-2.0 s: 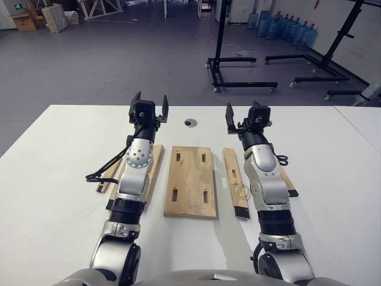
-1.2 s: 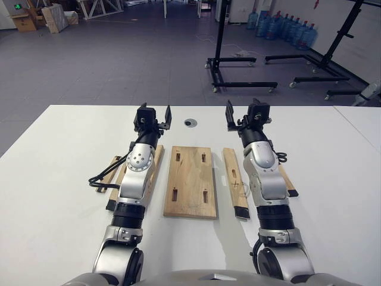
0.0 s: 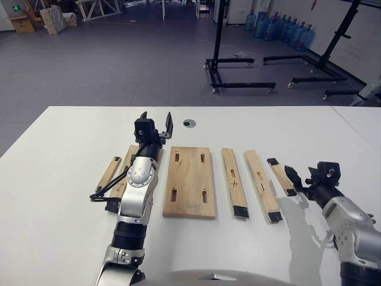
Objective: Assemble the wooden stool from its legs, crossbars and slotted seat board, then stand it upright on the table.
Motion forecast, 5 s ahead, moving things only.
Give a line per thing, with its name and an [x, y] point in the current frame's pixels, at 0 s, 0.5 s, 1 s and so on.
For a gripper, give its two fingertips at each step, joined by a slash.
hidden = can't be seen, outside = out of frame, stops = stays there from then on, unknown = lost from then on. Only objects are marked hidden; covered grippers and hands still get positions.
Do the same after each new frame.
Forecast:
short wooden crossbar with black ends: [282, 177] [282, 178] [277, 175] [229, 108] [191, 125] [192, 127] [179, 120] [147, 115] [130, 137] [117, 154] [119, 153]
left gripper: [146, 111]/[170, 111] [145, 113]/[168, 112] [149, 115]/[171, 115] [183, 118]/[196, 114] [193, 118]/[199, 116] [193, 119]/[198, 118] [180, 114]/[185, 112] [147, 110]/[152, 107] [128, 131]/[134, 130] [114, 149]/[120, 147] [117, 147]/[123, 146]
right gripper: [285, 166]/[309, 167] [277, 186]/[294, 185] [274, 182]/[286, 181] [228, 121]/[238, 116] [195, 139]/[204, 131] [197, 140]/[205, 132] [202, 141]/[213, 132] [212, 140]/[227, 131] [219, 133]/[236, 127] [225, 128]/[242, 123] [223, 128]/[241, 123]

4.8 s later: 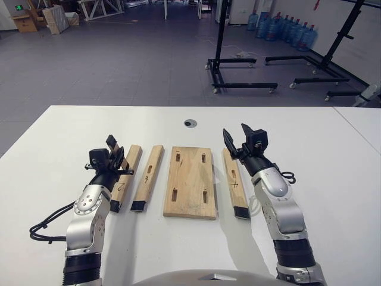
left gripper: [117, 147]/[123, 146] [117, 148]/[123, 147] [118, 150]/[124, 149] [119, 152]/[126, 151] [117, 145]/[127, 144] [114, 116]/[127, 116] [110, 81]/[123, 81] [103, 88]/[117, 88] [99, 102]/[114, 102] [103, 137]/[125, 141] [109, 157]/[127, 159]
right gripper: [223, 128]/[241, 123] [223, 127]/[240, 123] [223, 127]/[240, 122] [222, 127]/[240, 122] [223, 125]/[241, 120] [226, 123]/[244, 119] [229, 121]/[248, 117] [229, 121]/[247, 117] [230, 126]/[248, 121] [233, 142]/[252, 139] [229, 140]/[248, 137]

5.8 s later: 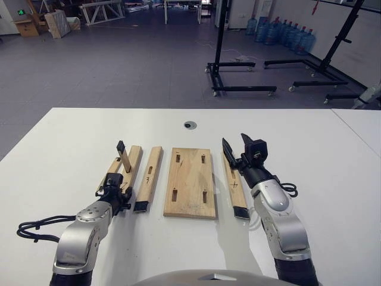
short wooden crossbar with black ends: [124, 157] [127, 113] [143, 110] [156, 107] [165, 110] [169, 116] [175, 116] [203, 104] [190, 126] [186, 131] [190, 137]
wooden leg marked 2: [128, 178] [144, 131] [173, 128] [190, 124] [200, 127] [204, 133] [213, 130] [233, 107] [216, 127] [213, 133] [219, 137]
slotted wooden seat board: [190, 182] [190, 182] [190, 182] [190, 182] [190, 182] [190, 182] [190, 182] [190, 182] [190, 182] [190, 182] [186, 189]
left gripper: [117, 190]/[131, 188] [138, 146]/[149, 144] [156, 146]/[167, 150] [170, 146]/[180, 151] [178, 149]/[188, 155] [181, 154]/[192, 163] [187, 153]/[194, 160] [182, 154]/[190, 158] [163, 145]/[170, 147] [155, 146]/[161, 146] [155, 148]/[162, 147]
right gripper: [223, 138]/[241, 133] [222, 118]/[236, 118] [208, 114]/[214, 113] [198, 120]/[200, 116] [202, 117]/[206, 109] [208, 110]/[202, 111] [213, 113]/[210, 110] [224, 103]/[229, 95] [208, 131]/[211, 118] [204, 137]/[208, 123] [211, 139]/[213, 126]

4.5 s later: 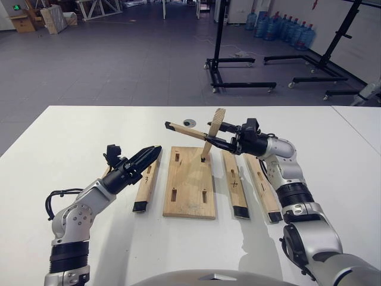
short wooden crossbar with black ends: [186, 131] [190, 137] [192, 136] [193, 133] [193, 132] [198, 132] stops
wooden leg marked 2: [213, 133] [219, 137] [220, 137] [220, 135] [219, 134] [224, 135] stops
slotted wooden seat board: [190, 182] [186, 189] [186, 190] [186, 190] [187, 189] [189, 189] stops
left gripper: [155, 146]/[161, 146] [155, 148]/[162, 147] [157, 149]/[164, 149] [161, 153]/[169, 154] [171, 163]/[185, 174] [178, 172]/[192, 187] [179, 172]/[194, 186] [181, 172]/[195, 186] [181, 169]/[197, 181] [179, 168]/[197, 176] [177, 165]/[196, 170]
right gripper: [204, 137]/[208, 123] [211, 139]/[213, 126] [214, 140]/[216, 129] [220, 143]/[226, 131] [248, 117]/[262, 105] [234, 58]/[252, 46] [232, 50]/[249, 40] [230, 41]/[246, 34] [257, 61]/[275, 62] [266, 125]/[287, 128] [255, 190]/[276, 189]

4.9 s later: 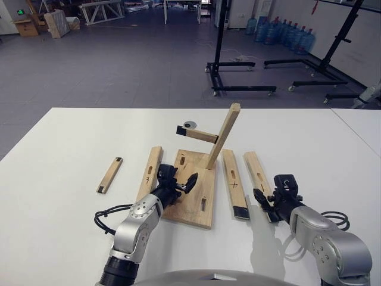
wooden leg marked 1: [264, 186] [264, 186] [289, 94] [212, 105] [179, 139] [180, 146] [145, 123] [151, 131] [155, 135] [158, 135] [161, 135]
slotted wooden seat board: [190, 188] [190, 188] [190, 188] [190, 188] [190, 188] [190, 188] [190, 188] [193, 191] [197, 192] [202, 192] [207, 192]
left gripper: [178, 168]/[197, 173] [173, 154]/[194, 158] [162, 129]/[181, 135] [172, 133]/[181, 142] [171, 133]/[180, 138] [177, 133]/[184, 137] [146, 113]/[150, 117] [154, 123]/[160, 130] [158, 127]/[165, 135] [161, 127]/[167, 136] [163, 127]/[169, 137]
right gripper: [254, 189]/[277, 189] [258, 193]/[275, 192] [276, 114]/[293, 116] [220, 141]/[231, 130] [194, 171]/[202, 155] [197, 175]/[203, 160] [202, 179]/[204, 165] [207, 204]/[200, 185] [210, 209]/[201, 187] [212, 199]/[206, 177] [214, 190]/[210, 167]

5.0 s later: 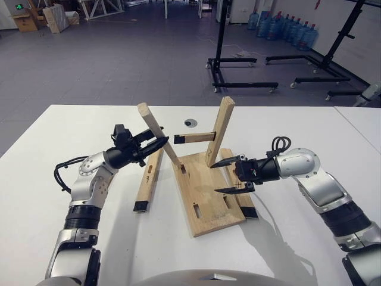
short wooden crossbar with black ends: [195, 138] [196, 138] [197, 138] [198, 138] [200, 139] [204, 142] [209, 144] [211, 144] [209, 143] [208, 143] [205, 145]
wooden leg marked 2: [220, 131] [220, 131] [221, 131] [223, 132] [224, 132] [228, 133] [233, 135] [236, 136] [235, 136] [235, 135] [232, 137]
wooden leg marked 1: [161, 135] [164, 138] [168, 140] [173, 142] [174, 140] [179, 142] [184, 142] [185, 142] [184, 143] [182, 143] [180, 143]
slotted wooden seat board: [207, 192] [208, 192] [210, 192] [211, 192] [212, 193] [214, 194] [216, 195] [217, 196] [216, 197] [215, 197] [211, 198]
left gripper: [163, 127]/[169, 137] [167, 131]/[173, 140] [172, 134]/[176, 144] [177, 136]/[180, 147] [178, 135]/[181, 144] [183, 137]/[186, 146] [187, 138]/[192, 147] [190, 138]/[193, 148] [188, 139]/[191, 148] [186, 140]/[188, 149] [184, 141]/[186, 150]
right gripper: [214, 190]/[210, 167] [208, 175]/[207, 151] [202, 159]/[205, 136] [199, 123]/[209, 102] [188, 124]/[196, 104] [186, 132]/[192, 113] [190, 133]/[197, 114] [231, 94]/[248, 83] [267, 82]/[289, 82] [248, 105]/[268, 99] [245, 110]/[266, 102]

